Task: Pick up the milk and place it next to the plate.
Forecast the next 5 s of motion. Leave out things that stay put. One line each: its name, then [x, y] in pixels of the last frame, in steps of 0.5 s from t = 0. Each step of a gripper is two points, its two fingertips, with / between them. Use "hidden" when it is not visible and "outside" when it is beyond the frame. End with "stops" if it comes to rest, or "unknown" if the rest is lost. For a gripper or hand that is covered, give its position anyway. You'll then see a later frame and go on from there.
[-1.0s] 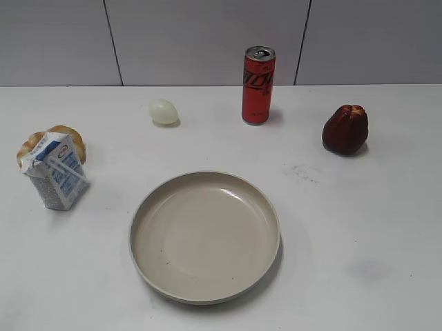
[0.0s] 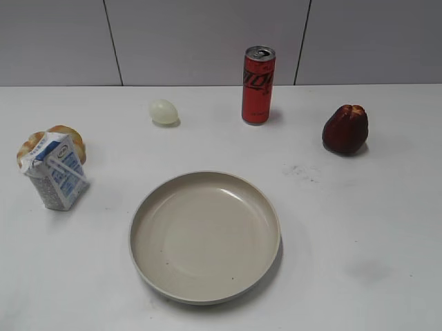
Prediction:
blue and white milk carton: [55, 172] [55, 172] [55, 172] [55, 172] [61, 154] [102, 99] [171, 97] [187, 116] [193, 128] [194, 140] [195, 146]
robot's left gripper: outside outside [21, 120]/[63, 129] [49, 160]/[80, 168] [58, 153]/[73, 157] [103, 62]/[118, 67] [183, 90]/[191, 100] [193, 105]/[198, 116] [196, 124]/[200, 134] [195, 131]/[199, 143] [191, 109]/[202, 130]

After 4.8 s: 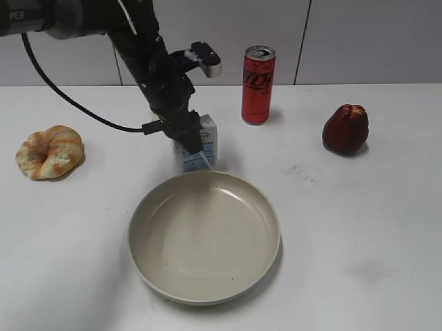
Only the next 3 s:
robot's left gripper: [195, 125]/[202, 144] [164, 33]/[189, 53] [16, 16]/[56, 26] outside outside outside outside

